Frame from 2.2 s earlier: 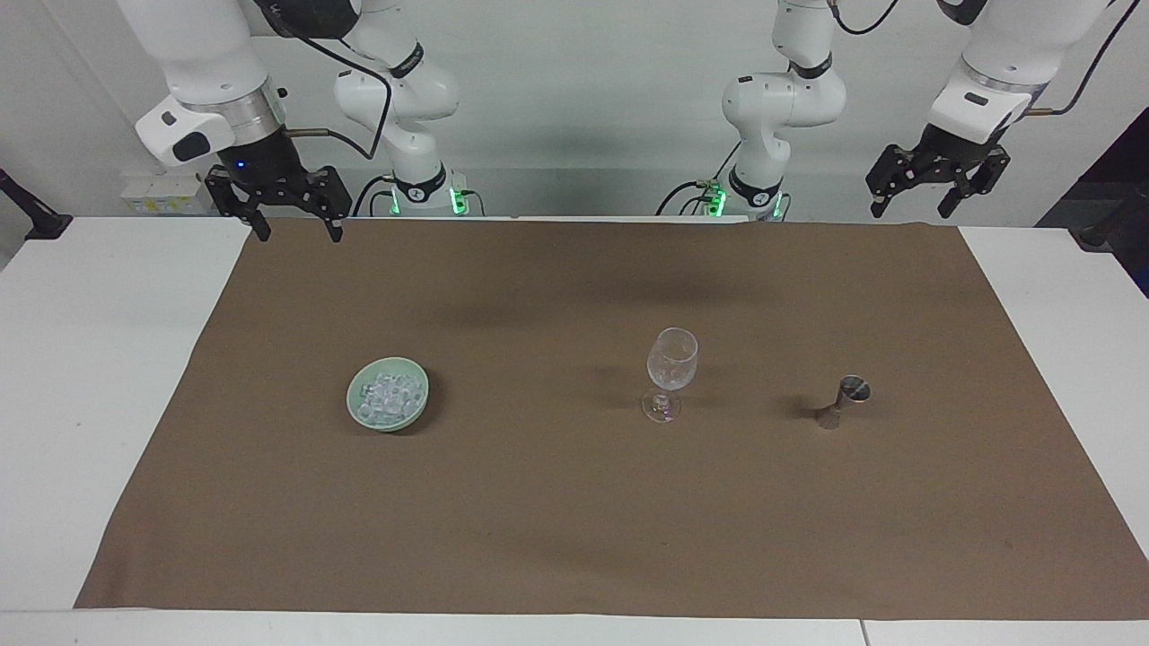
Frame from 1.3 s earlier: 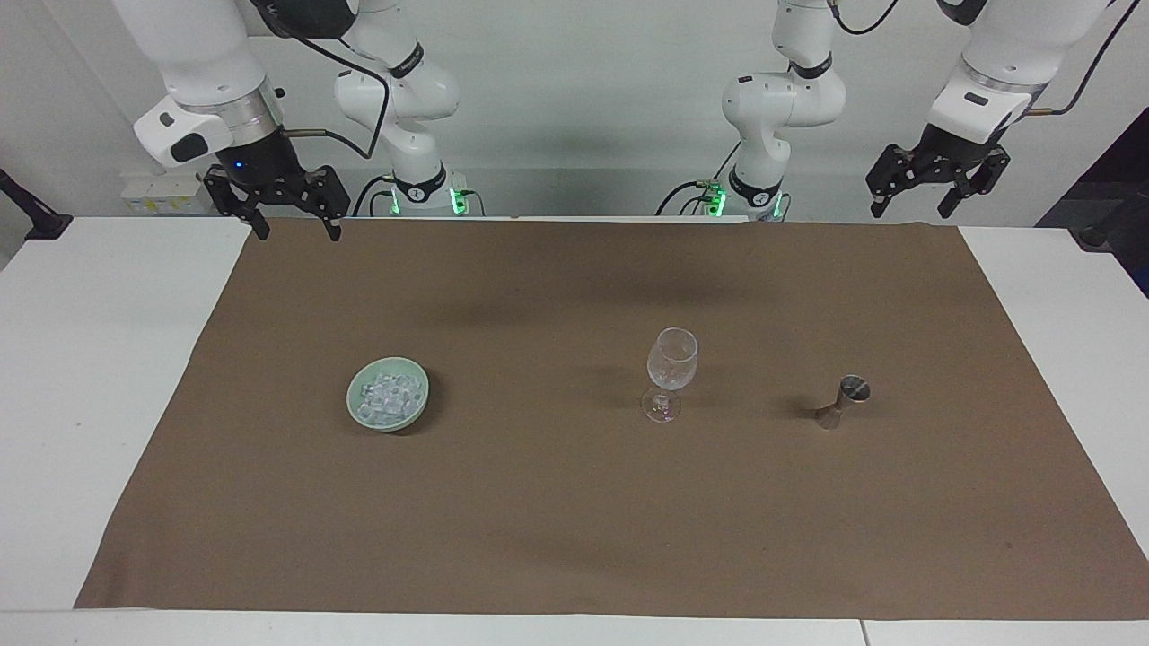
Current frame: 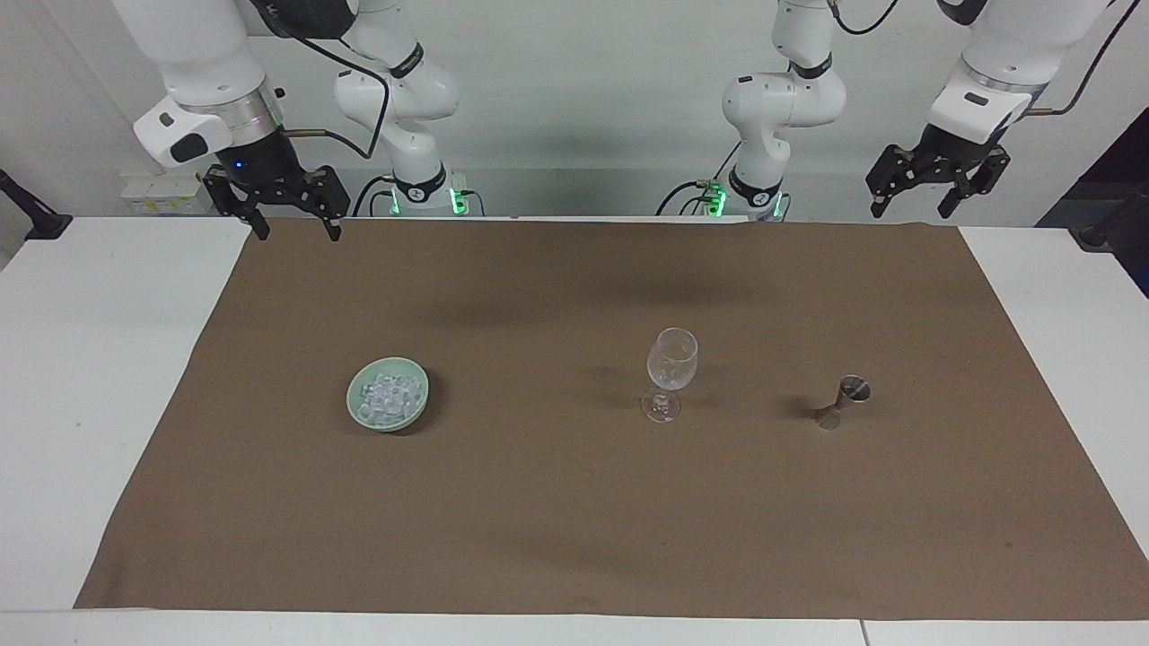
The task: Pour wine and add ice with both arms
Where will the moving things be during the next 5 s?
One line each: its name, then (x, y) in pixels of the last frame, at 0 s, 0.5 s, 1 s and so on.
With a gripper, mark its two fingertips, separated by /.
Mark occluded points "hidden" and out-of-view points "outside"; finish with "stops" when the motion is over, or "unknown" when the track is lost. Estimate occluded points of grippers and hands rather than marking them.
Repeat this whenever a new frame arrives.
robot's left gripper: (878, 214)/(940, 213) (889, 206)/(953, 206) (907, 197)/(972, 195) (899, 214)/(963, 213) (885, 231)/(948, 231) (890, 246)/(954, 251) (920, 245)/(982, 260) (936, 283)/(988, 320) (931, 315)/(971, 363) (911, 352)/(939, 400) (874, 373)/(897, 420)

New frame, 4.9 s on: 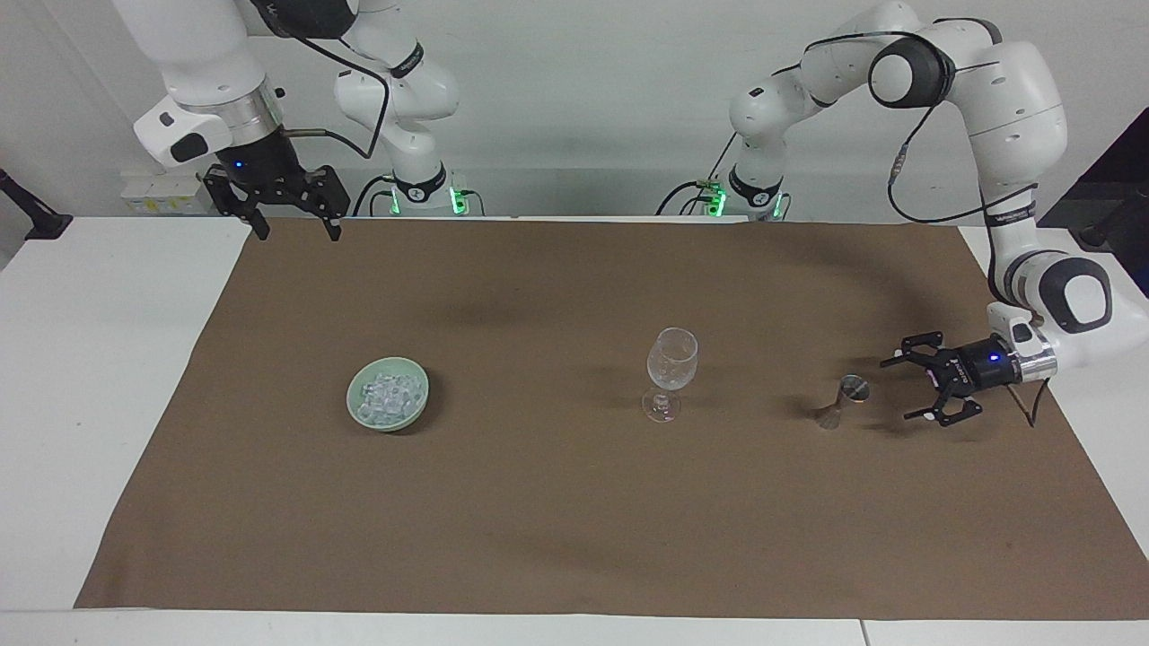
metal jigger: (844, 402) (844, 402) (844, 402) (844, 402) (842, 401) (841, 397) (847, 385) (841, 368) (799, 358) (768, 354) (759, 344)
robot's left gripper: (882, 368)/(905, 416) (854, 381)/(876, 427) (837, 383)/(858, 430) (826, 387)/(843, 428) (825, 394)/(834, 418) (827, 399)/(831, 410) (833, 384)/(837, 395) (838, 365)/(843, 376) (774, 358)/(776, 368) (759, 356)/(762, 368) (740, 350)/(743, 361)

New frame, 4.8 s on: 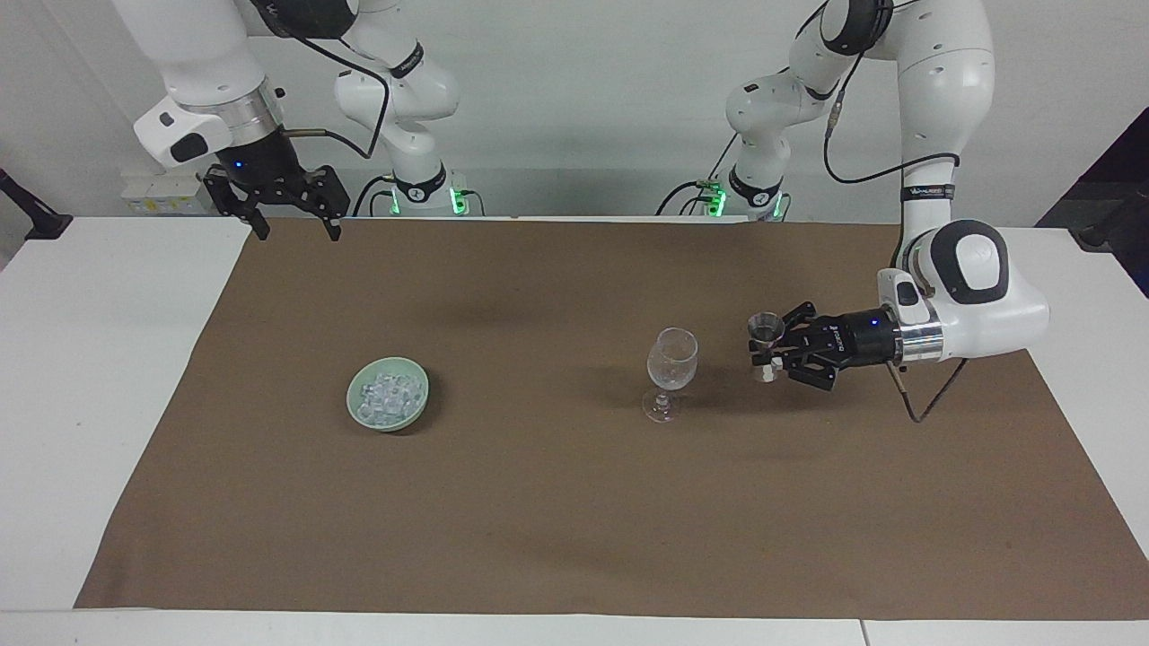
metal jigger: (765, 345) (750, 343) (748, 339) (750, 335) (735, 333) (723, 332) stops
robot's left gripper: (750, 349)/(753, 360) (734, 347)/(736, 359) (735, 347)/(737, 358) (739, 340)/(740, 351) (720, 336)/(721, 347) stops

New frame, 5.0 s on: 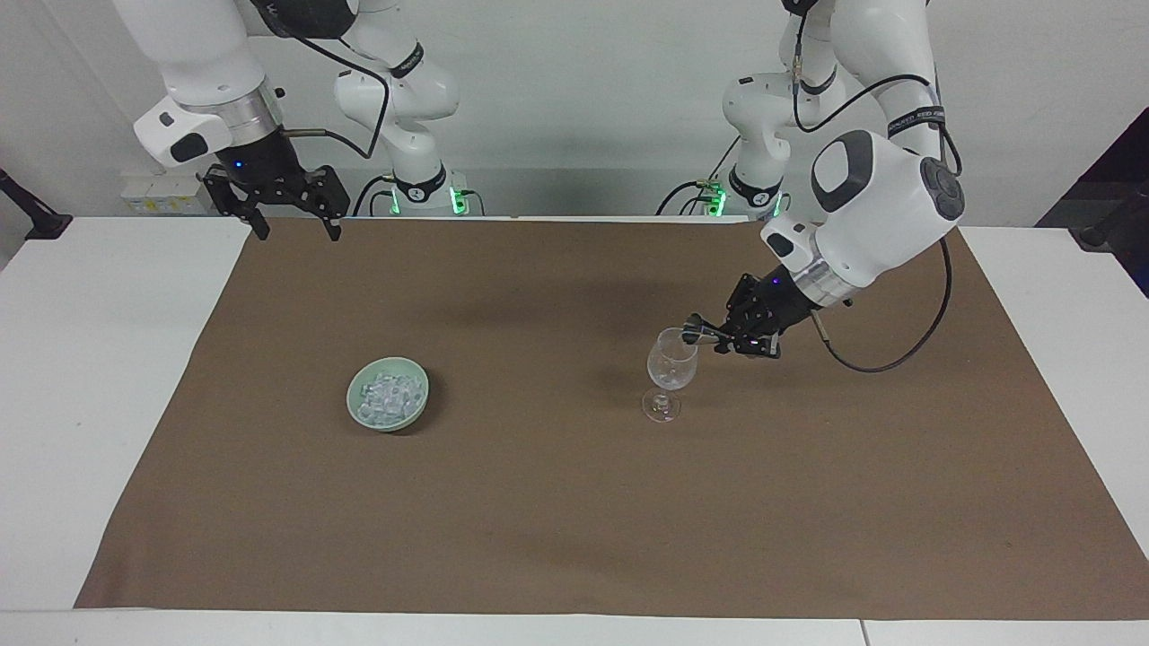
metal jigger: (716, 334) (717, 334) (719, 335) (721, 336) (722, 336) (719, 336) (721, 337) (736, 339) (766, 343) (804, 334) (847, 339)
robot's left gripper: (717, 339)/(719, 350) (720, 338)/(722, 349) (721, 337)/(724, 348) (720, 337)/(723, 348) (730, 340)/(734, 350) (725, 339)/(729, 349) (726, 339)/(729, 349) (735, 341)/(739, 351) (768, 345)/(772, 356) (795, 340)/(798, 351) (833, 341)/(835, 352)

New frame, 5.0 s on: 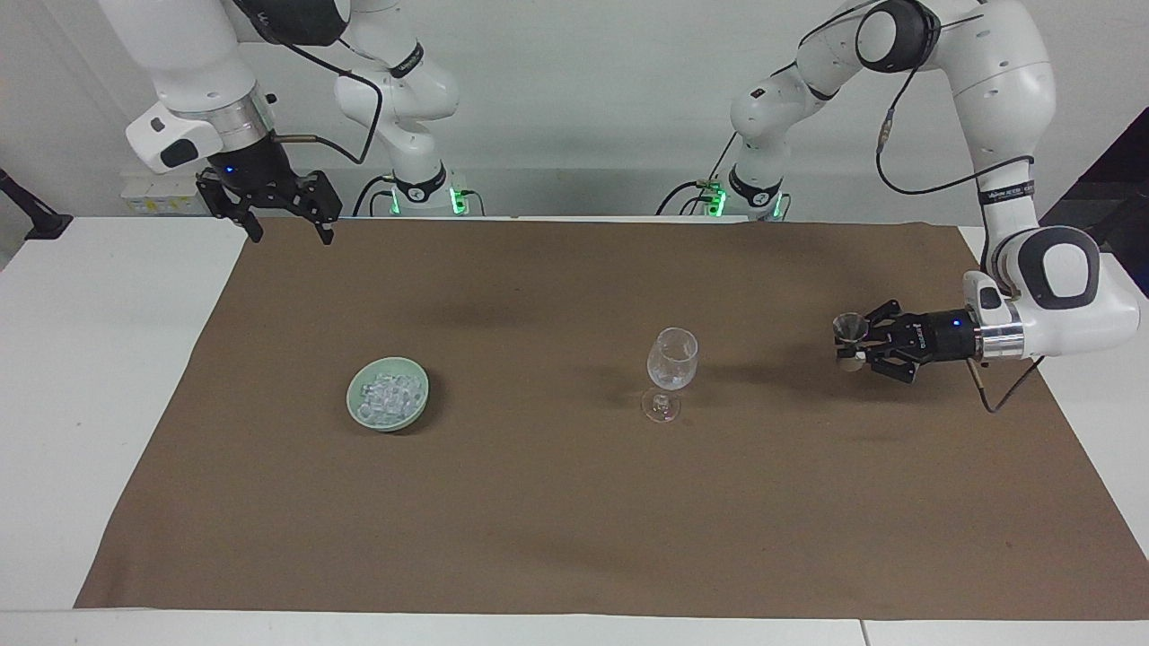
metal jigger: (849, 339) (849, 356) (841, 368) stops
clear ice cube: (377, 389) (377, 389) (377, 389) (377, 389) (377, 389) (377, 389) (377, 389) (377, 389) (370, 382) (393, 356) (497, 326)
robot's left gripper: (835, 342)/(837, 353) (843, 355)/(845, 365) (826, 367)/(829, 378) (825, 369)/(828, 379) (828, 370)/(830, 381) (829, 370)/(831, 380) (828, 368)/(832, 383) (843, 360)/(853, 397) (897, 351)/(914, 390) (934, 329)/(955, 369) (928, 308)/(955, 354)
robot's right gripper: (261, 238)/(326, 240) (274, 275)/(339, 276) (315, 342)/(374, 342) (354, 370)/(409, 366) (353, 379)/(403, 376) (357, 388)/(397, 385) (364, 389)/(390, 387) (367, 389)/(386, 388) (363, 386)/(377, 386) (384, 349)/(399, 349) (486, 326)/(498, 326)

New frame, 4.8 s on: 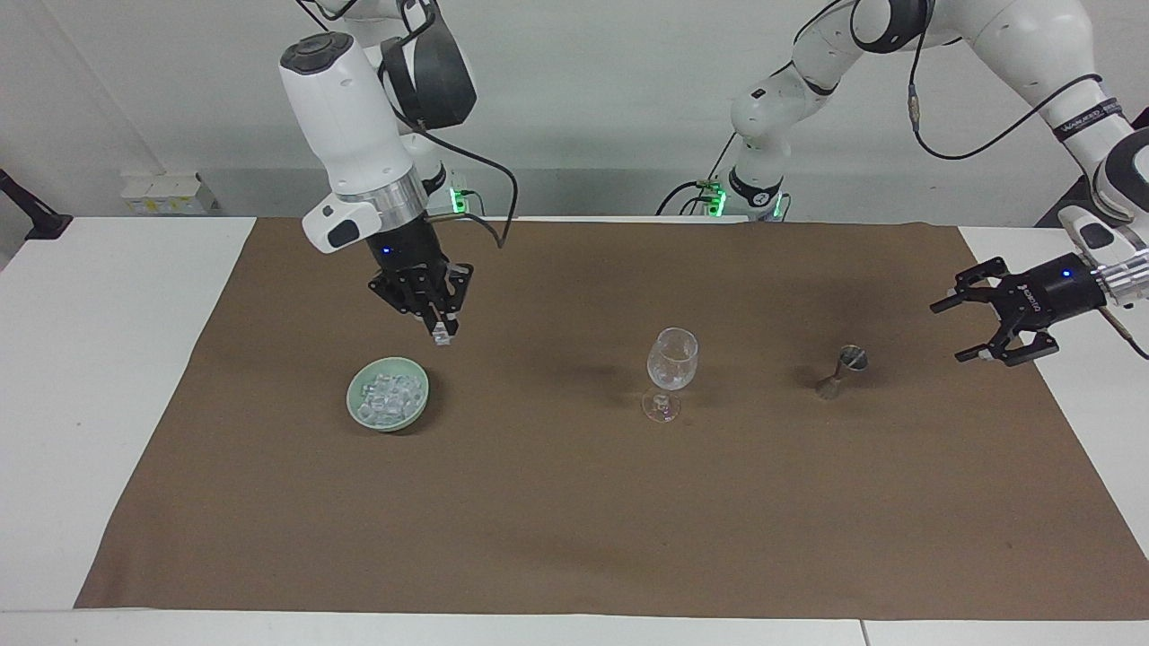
clear ice cube: (442, 336) (590, 310) (658, 314) (672, 323) (673, 332) (668, 361) (668, 375) stops
robot's left gripper: (934, 312)/(958, 356) (914, 296)/(951, 345) (902, 289)/(952, 332) (919, 261)/(983, 284) (921, 238)/(983, 242) (908, 224)/(967, 220) (905, 231)/(965, 228) (883, 234)/(945, 234) (873, 238)/(935, 239) (886, 237)/(948, 237) (885, 236)/(948, 236)
robot's right gripper: (440, 331)/(454, 331) (593, 307)/(605, 307) (660, 309)/(672, 308) (671, 319)/(684, 319) (670, 330)/(683, 330) (667, 330)/(684, 331) (660, 332)/(686, 332) (595, 318)/(650, 319) (516, 291)/(570, 299) (445, 293)/(502, 301) (351, 311)/(412, 311)

